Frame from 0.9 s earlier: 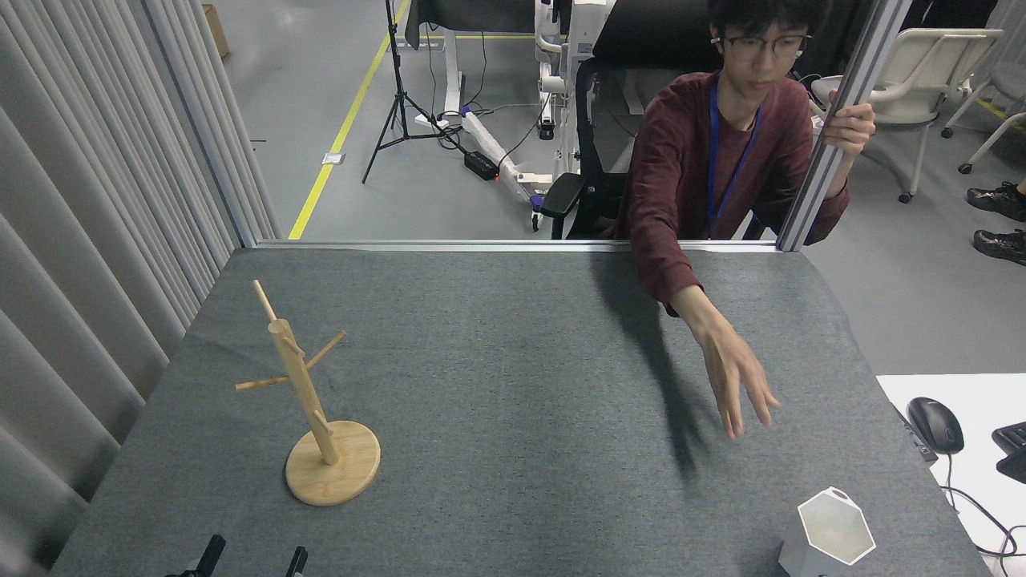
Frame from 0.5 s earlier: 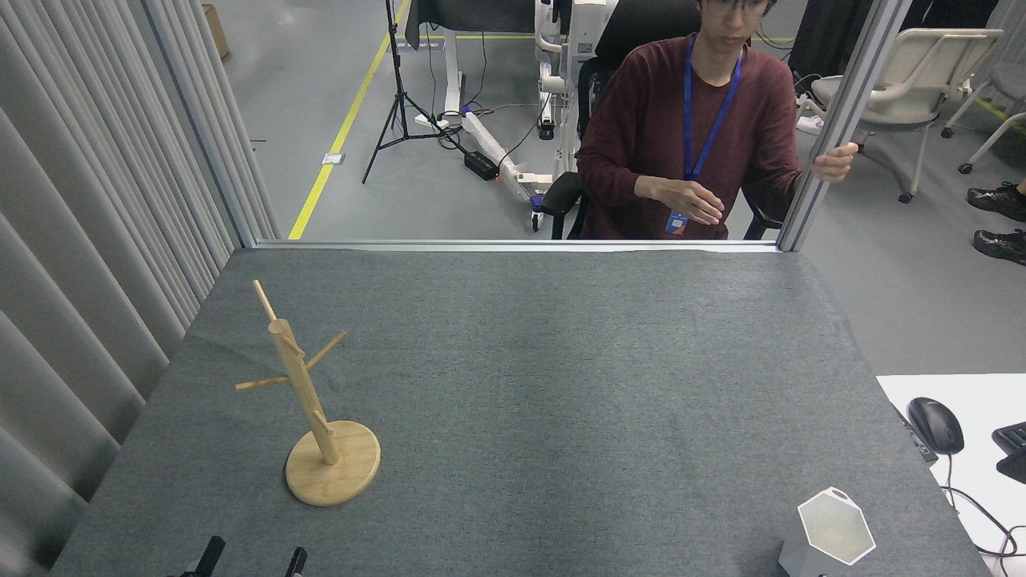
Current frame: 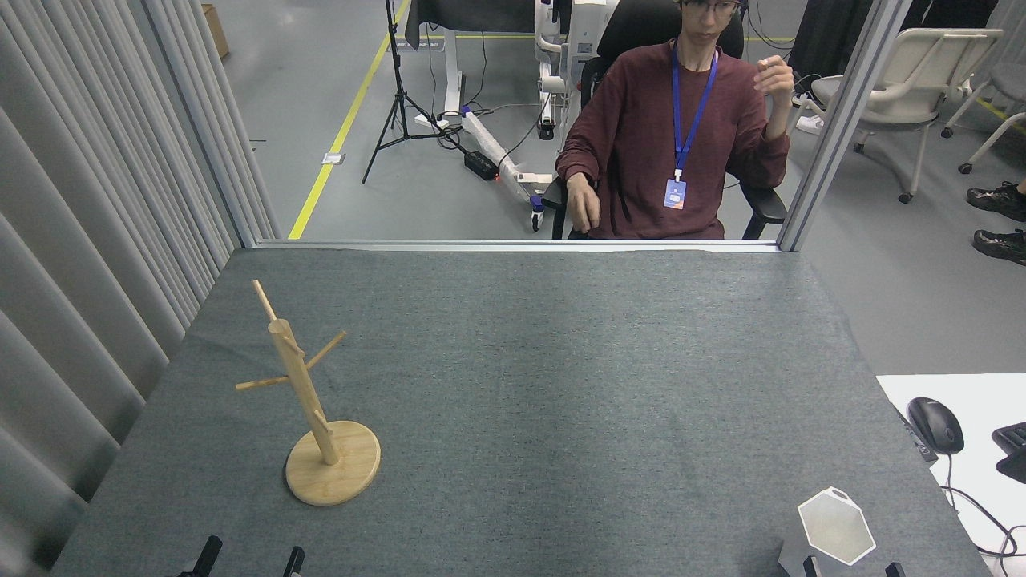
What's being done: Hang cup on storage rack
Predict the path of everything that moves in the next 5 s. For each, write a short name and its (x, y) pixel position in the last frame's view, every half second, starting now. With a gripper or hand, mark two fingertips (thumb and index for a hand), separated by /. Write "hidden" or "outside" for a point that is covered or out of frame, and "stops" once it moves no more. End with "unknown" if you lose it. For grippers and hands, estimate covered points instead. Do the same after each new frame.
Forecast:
white hexagonal cup: (826, 537) (826, 537) (826, 530) (827, 480) (765, 417) (686, 426) (623, 431) (586, 437) (573, 440) stops
hand on the left: (596, 224)/(585, 231) (579, 228)/(571, 236) stops
hand on the right: (760, 69)/(758, 61) (729, 62)/(727, 48) (715, 58)/(713, 39) (712, 57)/(714, 37) (706, 61)/(710, 36) (710, 56)/(716, 34) (711, 55)/(716, 35) (709, 59)/(714, 37) stops
robot's left gripper: (235, 539)/(310, 551) (231, 543)/(305, 554) (232, 543)/(307, 554) (370, 417)/(432, 455) (557, 442)/(605, 506) (578, 444)/(627, 509) (573, 440)/(623, 503) (572, 436)/(623, 499) (588, 440)/(616, 473) stops
robot's right gripper: (884, 558)/(808, 554) (868, 532)/(795, 532) (843, 520)/(793, 521) (858, 466)/(806, 472) (761, 398)/(712, 409) (671, 400)/(623, 413) (634, 422)/(585, 438) (603, 424)/(553, 442) (587, 426)/(535, 447) (597, 429)/(525, 459) (624, 394)/(552, 427)

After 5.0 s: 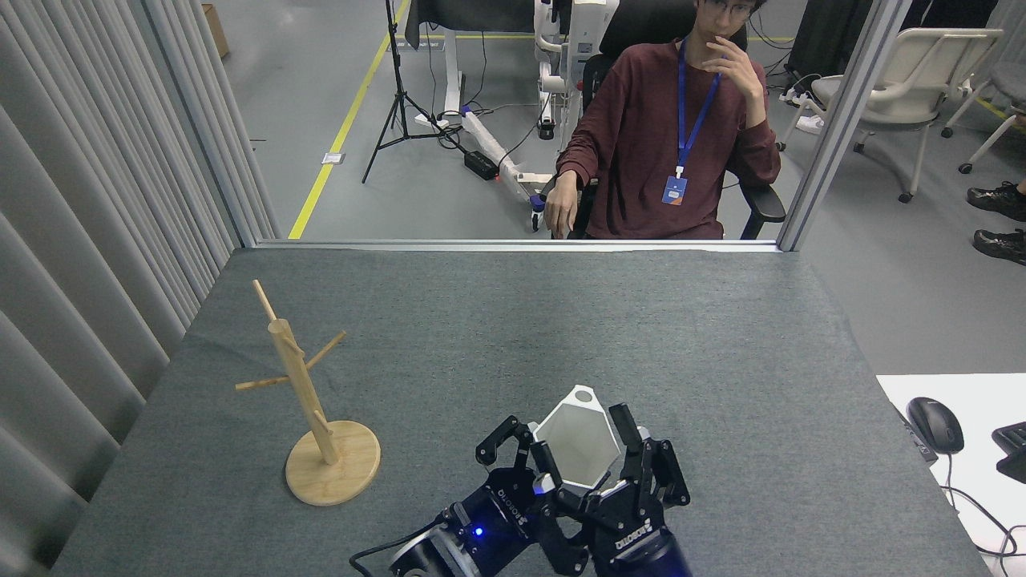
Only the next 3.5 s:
white hexagonal cup: (575, 442) (566, 444) (402, 441) (298, 445) (231, 440) (223, 422) (262, 417) (274, 412)
robot's left gripper: (595, 438)/(619, 468) (588, 438)/(613, 468) (434, 427)/(462, 450) (274, 443)/(308, 459) (240, 425)/(274, 439) (230, 406)/(265, 419) (266, 400)/(300, 417) (261, 390)/(327, 422)
robot's right gripper: (615, 398)/(542, 433) (859, 468)/(788, 452) (843, 533)/(768, 534) stops

